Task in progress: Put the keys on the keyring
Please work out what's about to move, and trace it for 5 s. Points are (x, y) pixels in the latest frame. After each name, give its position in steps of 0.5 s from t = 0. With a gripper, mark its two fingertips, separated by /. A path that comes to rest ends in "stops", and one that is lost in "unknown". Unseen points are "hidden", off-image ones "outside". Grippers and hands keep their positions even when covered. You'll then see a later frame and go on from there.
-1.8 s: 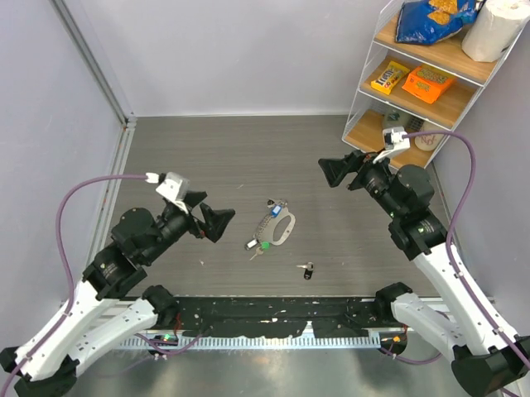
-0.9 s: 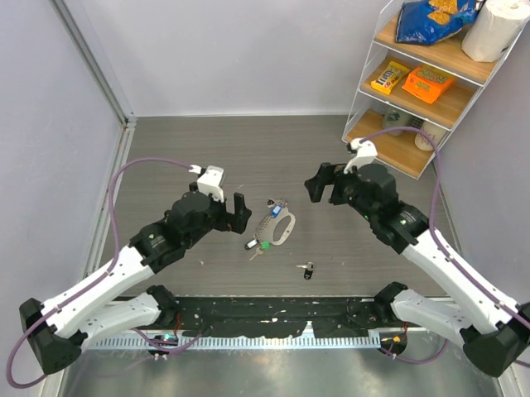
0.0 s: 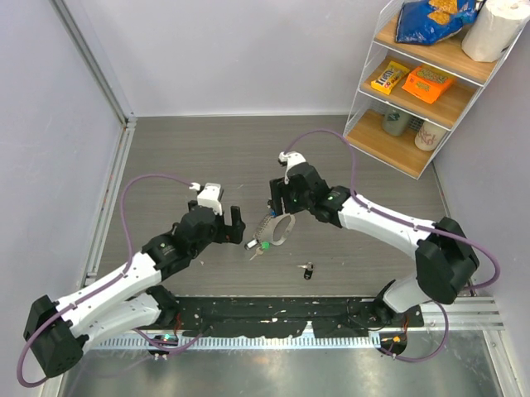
robot's left gripper: (215, 219)/(243, 223) (202, 227)/(229, 228) stops
robot's right gripper: (273, 206)/(290, 200) (254, 218)/(267, 210) (251, 227)/(263, 221) (255, 220)/(264, 216) (257, 221)/(265, 217) (260, 216)/(268, 212) (263, 212)/(270, 208) (263, 210)/(270, 207) (261, 211)/(268, 208) (264, 212)/(270, 209) (268, 214)/(269, 214)

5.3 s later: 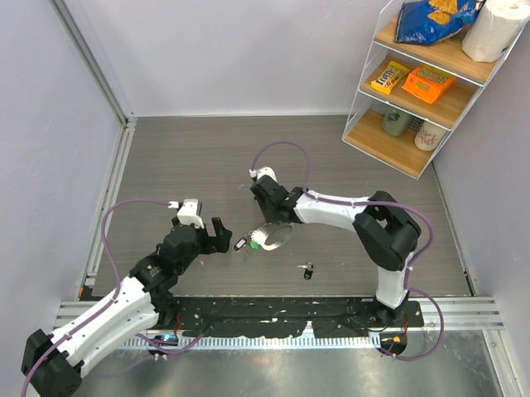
large metal keyring with tagged keys: (269, 235) (273, 222) (278, 228) (277, 245) (271, 263) (261, 255) (260, 251) (264, 238) (257, 245) (257, 232) (257, 231)
robot's left gripper: (203, 229)/(229, 230) (209, 226)/(233, 229) (224, 226)/(242, 236) (237, 232)/(243, 255) (241, 246)/(236, 280) (240, 249)/(237, 282) (243, 250)/(240, 277) (239, 225)/(249, 243) (208, 222)/(229, 229) stops
robot's right gripper: (271, 214)/(272, 214) (278, 205)/(279, 205) (286, 208)/(286, 207) (278, 228)/(279, 227) (272, 244)/(272, 243) (261, 230)/(261, 229) (260, 228)/(260, 227) (262, 217)/(262, 216) (255, 227)/(255, 227) (256, 221)/(275, 213) (256, 229)/(265, 226)

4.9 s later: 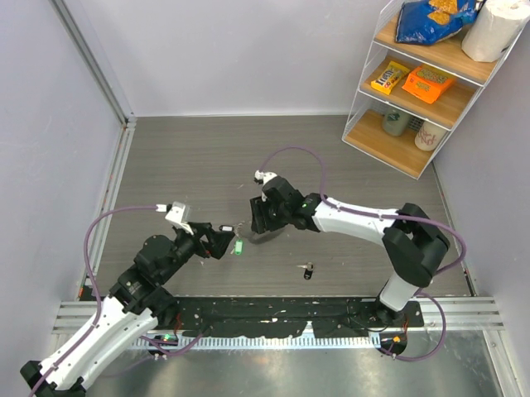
large metal keyring with tagged keys: (257, 232) (256, 230) (259, 229) (266, 226) (269, 225) (270, 226) (281, 228) (295, 230) stops
robot's right gripper: (254, 228)/(266, 224) (268, 234)/(272, 233) (272, 232)/(275, 231) (299, 223)/(301, 222) (268, 222)/(269, 221) (273, 231)/(274, 231) (278, 233)/(279, 233) (320, 230)/(320, 230) (309, 214)/(309, 214) (283, 206)/(288, 207) (277, 211)/(285, 212)

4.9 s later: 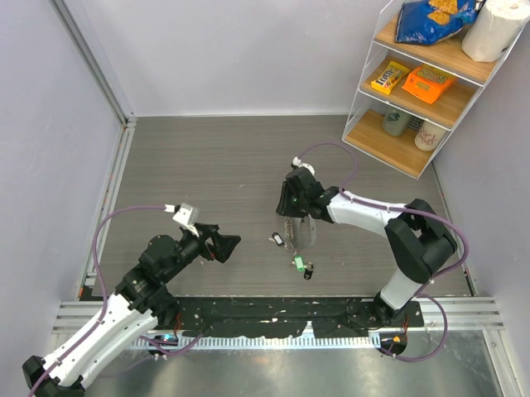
large metal keyring with tagged keys: (298, 230) (298, 230) (298, 230) (298, 230) (294, 233) (284, 246) (282, 260) (283, 265) stops
robot's right gripper: (278, 212)/(286, 212) (292, 212)/(297, 212) (318, 212)/(319, 212) (308, 202)/(309, 202) (297, 211)/(297, 211) (271, 224)/(272, 224) (267, 241)/(267, 241) (294, 254)/(295, 254) (290, 272)/(291, 272) (274, 276)/(284, 273) (269, 273)/(281, 271)

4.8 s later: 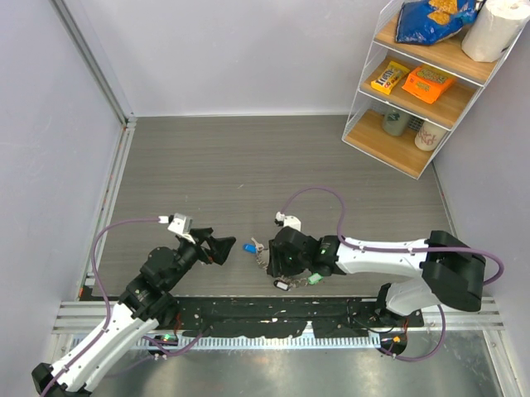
large metal keyring with tagged keys: (283, 265) (283, 265) (283, 265) (288, 265) (293, 266) (288, 261) (280, 254) (272, 249) (257, 257) (249, 265) (247, 266)
robot's left gripper: (212, 229)/(233, 236) (213, 229)/(235, 236) (213, 229)/(235, 236) (213, 227)/(234, 235) (213, 227)/(234, 235) (212, 228)/(233, 235) (216, 229)/(236, 237) (231, 232)/(245, 245) (238, 235)/(246, 256) (243, 241)/(245, 271) (248, 244)/(246, 275)
robot's right gripper: (269, 272)/(280, 269) (273, 275)/(286, 274) (275, 276)/(287, 276) (280, 276)/(287, 276) (287, 276)/(288, 276) (294, 275)/(295, 275) (286, 258)/(286, 258) (274, 252)/(275, 252) (264, 260)/(264, 259) (259, 267)/(259, 267) (257, 265)/(257, 265)

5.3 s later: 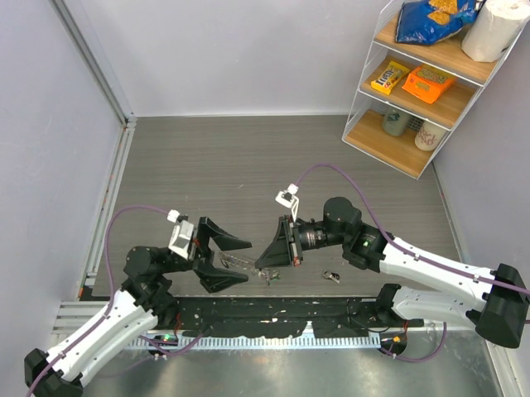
large metal keyring with tagged keys: (247, 265) (244, 270) (247, 277) (251, 291) (249, 303) (244, 305) (238, 308) (235, 310) (233, 317) (233, 313) (260, 297)
robot's left gripper: (250, 245)/(247, 275) (256, 244)/(251, 275) (259, 255)/(250, 286) (249, 267)/(235, 303) (252, 279)/(235, 311) (251, 295)/(238, 315) (254, 298)/(243, 314) (257, 302)/(250, 311) (255, 310)/(255, 310) (260, 301)/(260, 301) (269, 279)/(269, 279)
robot's right gripper: (256, 265)/(256, 264) (256, 268)/(256, 268) (257, 279)/(257, 278) (264, 295)/(264, 295) (261, 307)/(261, 307) (255, 307)/(254, 307) (255, 309)/(254, 308) (256, 310)/(255, 309) (257, 312)/(257, 311) (267, 310)/(260, 301) (274, 271)/(274, 253)

